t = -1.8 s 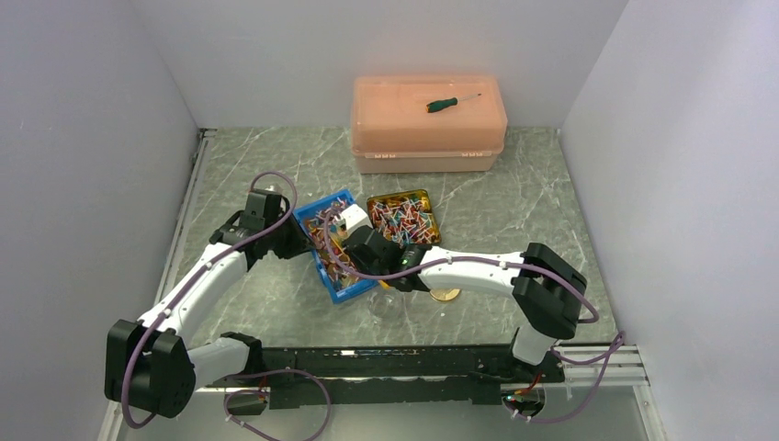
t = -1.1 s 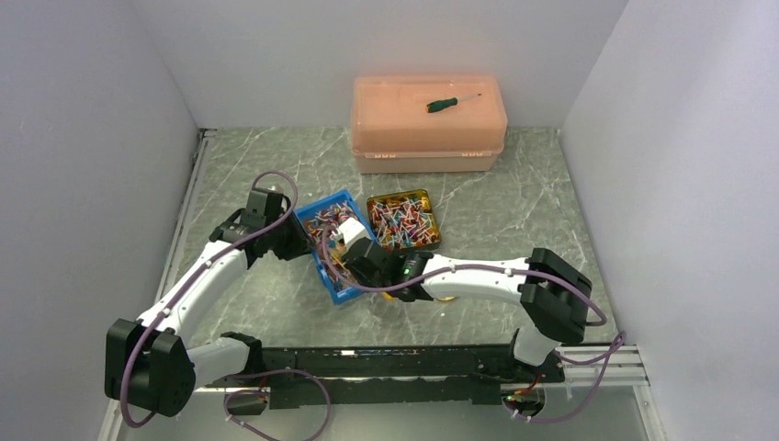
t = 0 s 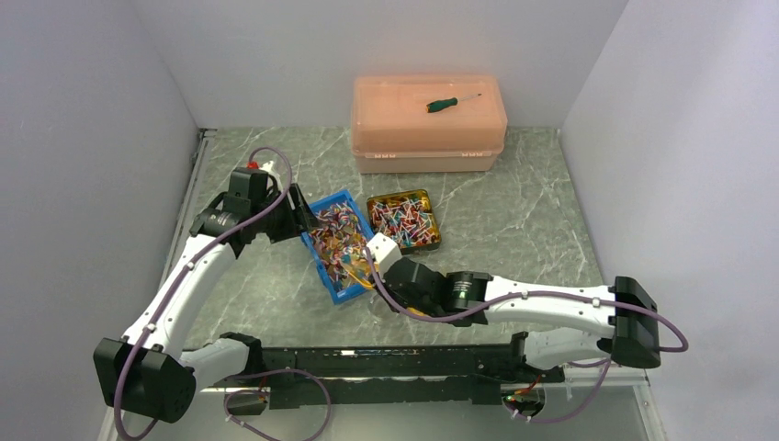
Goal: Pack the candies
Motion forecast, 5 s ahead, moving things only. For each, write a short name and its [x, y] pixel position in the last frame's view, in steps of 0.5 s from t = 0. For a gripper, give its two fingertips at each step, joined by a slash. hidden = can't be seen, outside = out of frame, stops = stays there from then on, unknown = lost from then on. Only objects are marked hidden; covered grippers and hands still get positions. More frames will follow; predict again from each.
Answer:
yellow scoop: [382, 291] [404, 299] [417, 314] [423, 325] [421, 329] [417, 328] [414, 328] [411, 325] [410, 323] [411, 322] [404, 310]
robot's left gripper: [300, 232]/[320, 224] [291, 235]/[321, 227] [288, 242]/[319, 237] [286, 247]/[318, 244] stops
robot's right gripper: [379, 290]/[385, 283] [402, 303]/[408, 296] [415, 319]/[421, 311] [424, 333]/[430, 325] [423, 335]/[429, 327] [418, 337]/[425, 329] [419, 338]/[425, 330] [419, 332]/[425, 325] [418, 332]/[424, 324] [420, 333]/[426, 324] [407, 314]/[414, 306]

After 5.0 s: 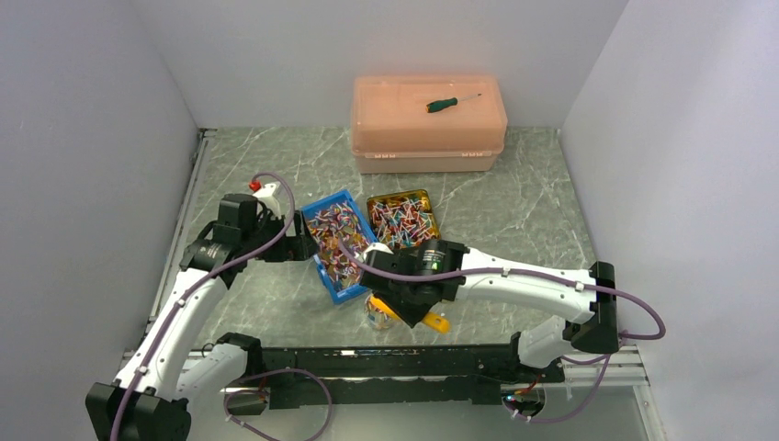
yellow scoop: [405, 311] [381, 284] [368, 269] [358, 261] [359, 266] [361, 266] [366, 269] [372, 276] [385, 292] [401, 311] [413, 327]
robot's left gripper: [288, 249]/[318, 248] [298, 255]/[323, 252] [310, 252]/[319, 251] [309, 250]/[314, 249] [309, 250]/[315, 248] [307, 248]/[314, 247] [301, 248]/[316, 244] [298, 247]/[315, 243] stops
robot's right gripper: [409, 318]/[416, 310] [384, 293]/[391, 286] [374, 279]/[382, 273] [363, 271]/[370, 265] [361, 273]/[368, 267] [364, 273]/[371, 267] [367, 281]/[374, 274] [370, 288]/[376, 281] [386, 302]/[393, 295] [401, 322]/[408, 314] [416, 336]/[423, 328]

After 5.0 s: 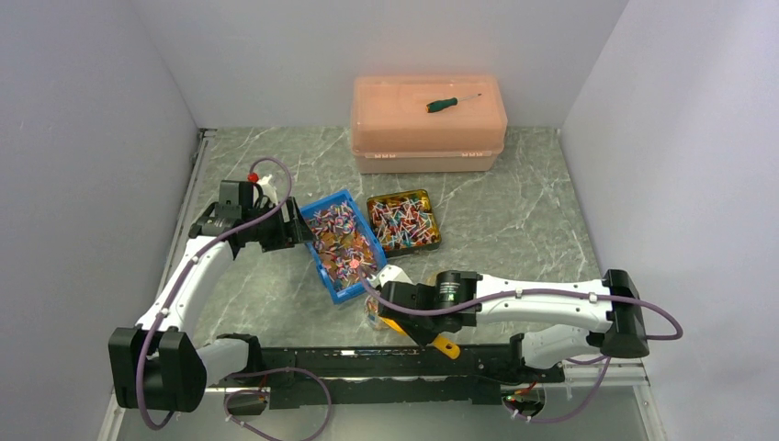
blue candy bin: [342, 245] [342, 245] [342, 245] [342, 245] [342, 245] [342, 245] [342, 245] [342, 245] [343, 244] [334, 241] [322, 235]
yellow scoop: [414, 328] [412, 331] [412, 329] [418, 327] [425, 318] [429, 314] [429, 310] [431, 307] [435, 304] [438, 302] [441, 298]
robot's left gripper: [293, 243]/[315, 238] [293, 242]/[315, 237] [293, 243]/[315, 237] [295, 243]/[316, 237] [296, 248]/[317, 242] [300, 255]/[322, 248] [310, 259]/[327, 254] [312, 258]/[322, 255] [313, 256]/[319, 254] [303, 242]/[307, 241] [292, 236]/[296, 234]
robot's right gripper: [417, 337]/[423, 329] [417, 341]/[423, 333] [417, 338]/[424, 330] [421, 334]/[429, 326] [425, 325]/[432, 318] [426, 320]/[434, 313] [424, 317]/[432, 311] [427, 314]/[435, 308] [431, 310]/[439, 305] [435, 308]/[443, 303] [438, 304]/[447, 299]

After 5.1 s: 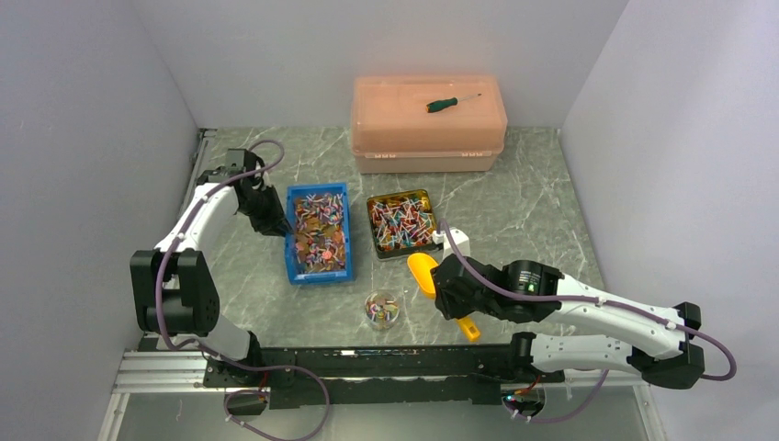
square gold candy tin: [403, 223] [403, 223] [403, 223] [403, 223] [403, 223] [403, 223] [403, 223] [403, 223] [404, 224] [400, 236] [397, 248]
robot's left gripper: [287, 234]/[291, 232] [274, 226]/[279, 223] [273, 218]/[293, 211] [310, 223]/[332, 217] [352, 228]/[372, 224] [359, 228]/[379, 225] [367, 233]/[381, 231] [369, 230]/[374, 229] [373, 231]/[373, 231] [367, 242]/[368, 242] [367, 252]/[367, 252]

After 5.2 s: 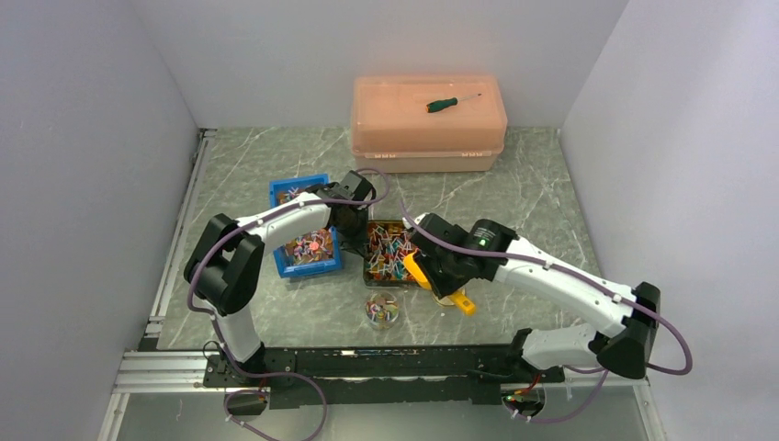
yellow scoop: [438, 283] [435, 277] [432, 273] [425, 270] [416, 265] [409, 262] [407, 261] [404, 262] [402, 261] [405, 265] [408, 275]
robot's left gripper: [365, 255]/[366, 255] [358, 254]/[369, 254] [345, 237]/[361, 238] [317, 225]/[336, 229] [310, 233]/[328, 238] [308, 234]/[327, 239] [306, 233]/[323, 236] [306, 232]/[323, 236] stops
robot's right gripper: [437, 291]/[445, 286] [435, 286]/[443, 281] [430, 283]/[438, 278] [426, 280]/[433, 275] [418, 273]/[425, 269] [408, 267]/[415, 263] [407, 265]/[414, 260] [402, 267]/[409, 262] [400, 264]/[407, 259] [407, 274]/[414, 269] [408, 283]/[415, 276]

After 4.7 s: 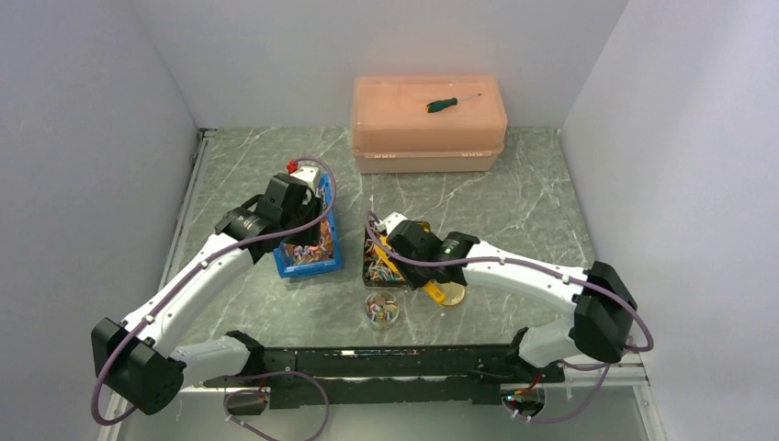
yellow scoop: [408, 268] [409, 282] [412, 304] [416, 328] [415, 334] [414, 331] [412, 324] [416, 310] [424, 288] [417, 270] [413, 267]
robot's right gripper: [408, 278]/[415, 272] [409, 289]/[416, 282] [413, 315]/[420, 308] [418, 338]/[425, 331] [419, 345]/[426, 337] [420, 341]/[427, 334] [419, 339]/[426, 332] [419, 325]/[427, 318] [428, 293]/[436, 288] [422, 281]/[430, 276] [417, 279]/[424, 274]

